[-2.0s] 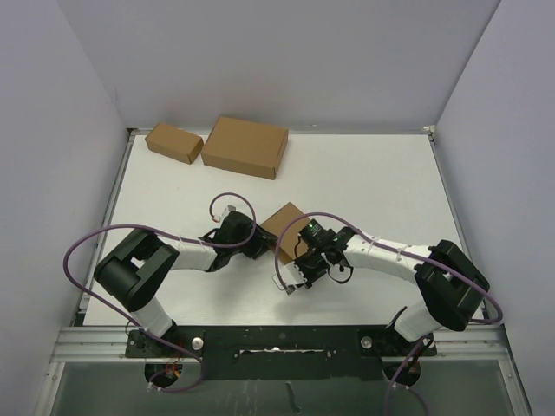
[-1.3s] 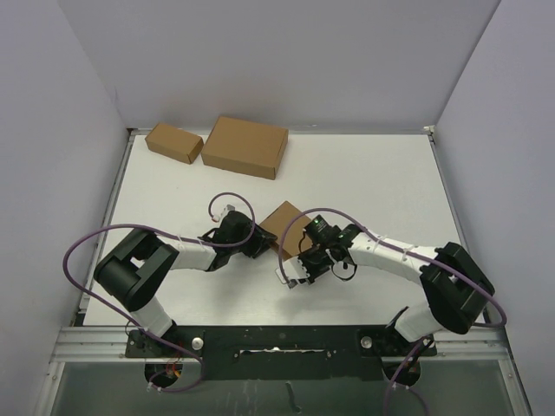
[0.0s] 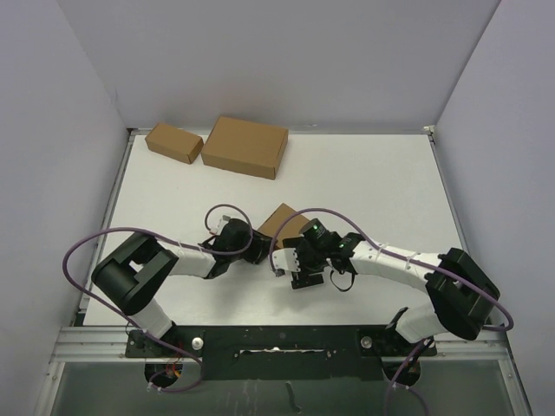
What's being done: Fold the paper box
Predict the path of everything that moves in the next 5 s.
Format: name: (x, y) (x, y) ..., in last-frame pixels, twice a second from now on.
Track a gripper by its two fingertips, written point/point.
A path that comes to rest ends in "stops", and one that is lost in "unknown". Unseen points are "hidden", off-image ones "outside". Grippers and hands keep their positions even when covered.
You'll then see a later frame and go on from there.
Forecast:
robot's left gripper: (271, 249)/(275, 242) (270, 251)/(273, 244) (269, 250)/(271, 242) (266, 253)/(271, 240) (256, 253)/(267, 238) (249, 258)/(251, 257) (259, 253)/(260, 253) (260, 245)/(261, 244) (238, 238)/(242, 236) (245, 222)/(247, 222) (257, 221)/(258, 221)
robot's right gripper: (302, 277)/(297, 251) (302, 276)/(298, 252) (301, 264)/(299, 255) (302, 258)/(302, 253) (304, 254)/(306, 237) (309, 199)/(310, 198) (308, 223)/(309, 222) (311, 243)/(312, 242) (322, 219)/(325, 215) (314, 214)/(316, 212) (302, 217)/(304, 216)

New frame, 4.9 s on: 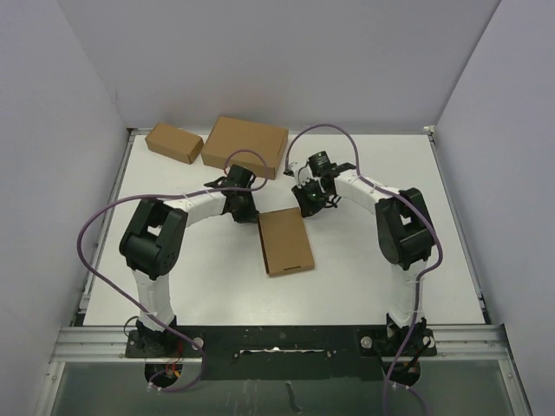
flat brown cardboard box: (286, 242) (290, 242) (291, 242) (293, 241) (296, 240) (298, 238) stops
robot's left gripper: (256, 221)/(257, 221) (259, 221)/(261, 220) (244, 230)/(248, 229) (261, 257)/(263, 256) (270, 253)/(272, 253) (260, 254)/(264, 252) (271, 269)/(273, 269) (286, 268)/(287, 267) (271, 267)/(278, 264) (240, 247)/(263, 239) (253, 242)/(258, 239)
robot's right gripper: (302, 216)/(303, 215) (309, 217)/(311, 216) (321, 224)/(324, 221) (320, 239)/(322, 237) (317, 241)/(319, 239) (329, 230)/(332, 227) (332, 247)/(333, 245) (330, 251)/(331, 250) (336, 240)/(341, 234) (320, 220)/(331, 212) (317, 230)/(325, 229)

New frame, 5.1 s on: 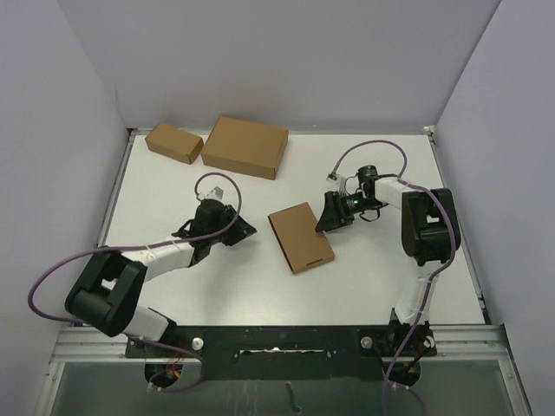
robot's left gripper: (252, 232)/(255, 230) (256, 229)/(257, 228) (261, 224)/(262, 224) (268, 220)/(269, 220) (267, 220)/(268, 220) (258, 243)/(260, 242) (273, 270)/(274, 270) (284, 268)/(285, 268) (262, 259)/(278, 253) (250, 248)/(275, 243) (262, 253)/(284, 245)
robot's right gripper: (316, 230)/(324, 229) (321, 213)/(324, 212) (314, 209)/(315, 208) (311, 210)/(312, 209) (316, 212)/(317, 211) (336, 231)/(338, 229) (334, 249)/(335, 248) (331, 255)/(332, 254) (336, 228)/(345, 219) (322, 230)/(329, 227) (321, 234)/(326, 234)

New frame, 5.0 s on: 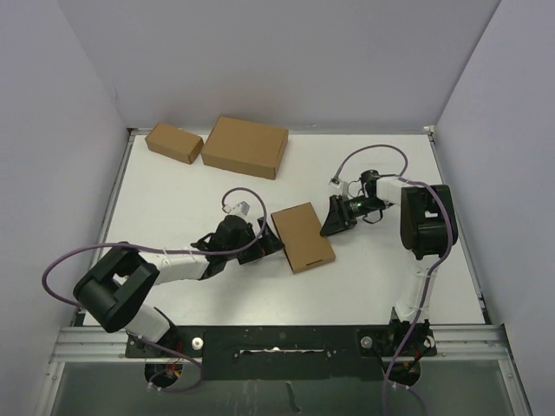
flat brown cardboard box: (303, 237) (307, 235) (309, 233) (310, 228) (307, 229) (291, 194) hidden (307, 231) stops
robot's left gripper: (262, 253)/(283, 245) (271, 249)/(290, 239) (281, 240)/(298, 230) (298, 229)/(306, 224) (293, 231)/(299, 227) (280, 193)/(288, 196) (296, 207)/(299, 216) (303, 218)/(303, 239) (307, 249)/(308, 281) (254, 233)/(273, 239) (257, 245)/(274, 242)
robot's right gripper: (321, 234)/(326, 234) (327, 233)/(329, 234) (329, 233)/(330, 234) (329, 233)/(330, 234) (331, 229)/(336, 231) (360, 208)/(365, 210) (361, 209)/(366, 211) (361, 210)/(367, 211) (361, 211)/(367, 212) (351, 225)/(352, 225) (341, 237)/(342, 236)

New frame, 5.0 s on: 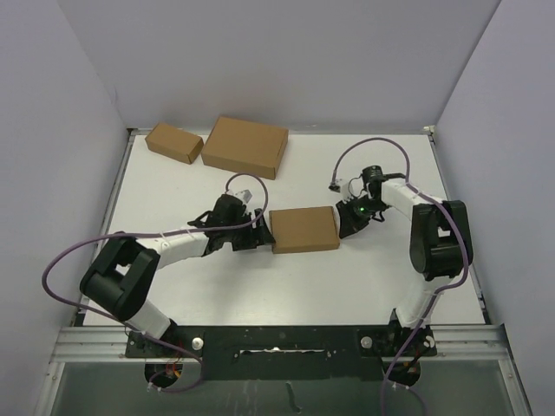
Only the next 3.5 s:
robot's left gripper: (257, 245)/(274, 241) (251, 236)/(269, 233) (219, 166)/(243, 164) (210, 150)/(234, 150) (205, 158)/(229, 161) (203, 164)/(228, 167) (207, 167)/(231, 170) (210, 169)/(233, 171)
robot's right gripper: (341, 237)/(342, 236) (346, 227)/(347, 226) (374, 171)/(400, 143) (395, 152)/(432, 128) (405, 147)/(445, 133) stops

